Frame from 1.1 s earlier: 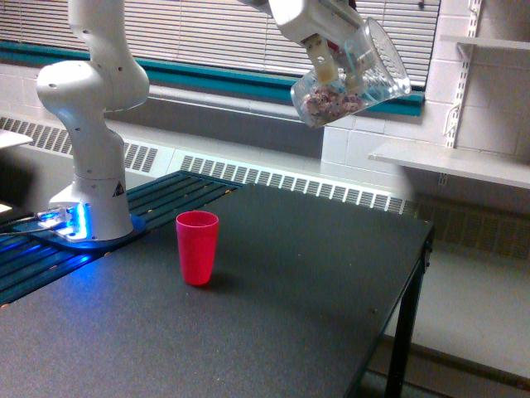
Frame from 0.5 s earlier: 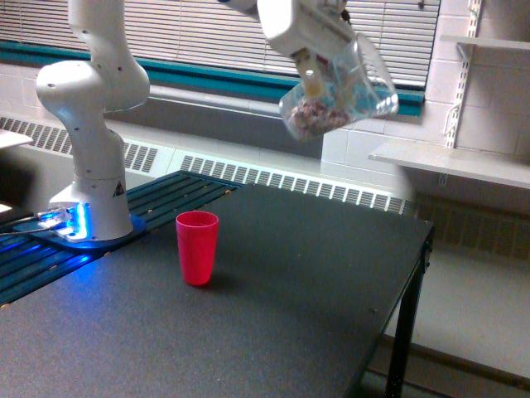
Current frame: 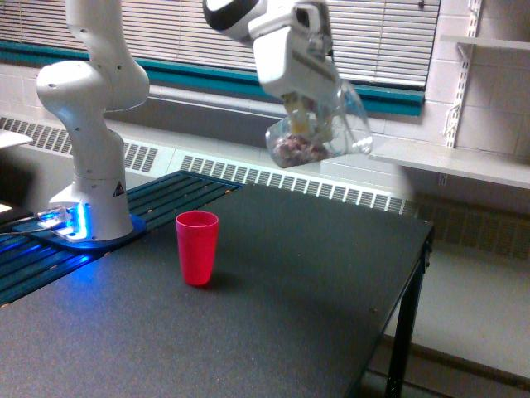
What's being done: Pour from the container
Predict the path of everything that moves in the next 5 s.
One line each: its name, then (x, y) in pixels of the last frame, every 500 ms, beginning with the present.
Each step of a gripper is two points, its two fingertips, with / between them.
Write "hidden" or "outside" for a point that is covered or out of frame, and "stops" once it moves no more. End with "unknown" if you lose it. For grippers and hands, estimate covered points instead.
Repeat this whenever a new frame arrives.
clear plastic cup: (320, 129) (290, 140) (272, 144) (253, 148) (227, 155) (214, 160) (206, 158) (198, 158) (191, 155) (186, 154) (181, 157)
reddish speckled beans: (298, 151) (270, 159) (253, 161) (237, 163) (211, 168) (199, 170) (191, 166) (183, 163) (175, 160) (171, 158) (166, 161)
gripper: (313, 140)/(315, 141) (284, 150)/(286, 151) (270, 152)/(272, 153) (251, 154)/(252, 154) (223, 161)/(225, 161) (212, 166)/(214, 165) (203, 162)/(205, 162) (196, 161)/(198, 160) (187, 157)/(189, 157) (183, 157)/(186, 157) (177, 160)/(179, 159)

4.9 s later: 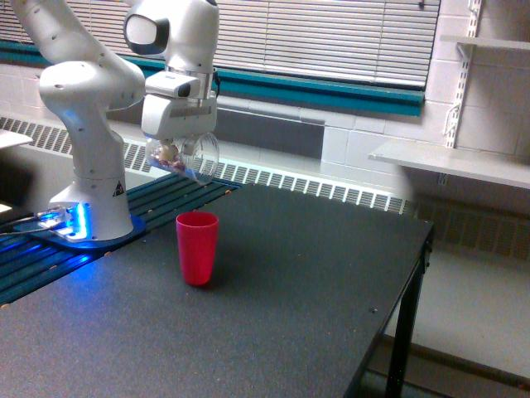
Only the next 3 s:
clear plastic cup: (184, 156) (171, 162) (165, 166) (159, 169) (155, 176) (158, 183) (165, 185)
reddish speckled beans: (169, 160) (155, 163) (150, 167) (147, 170) (152, 181) (176, 215) (201, 251)
gripper: (180, 159)/(182, 158) (167, 163)/(169, 163) (162, 166)/(165, 166) (155, 170)/(158, 169) (150, 177)/(153, 176) (155, 185)/(157, 184) (168, 187)/(170, 186)

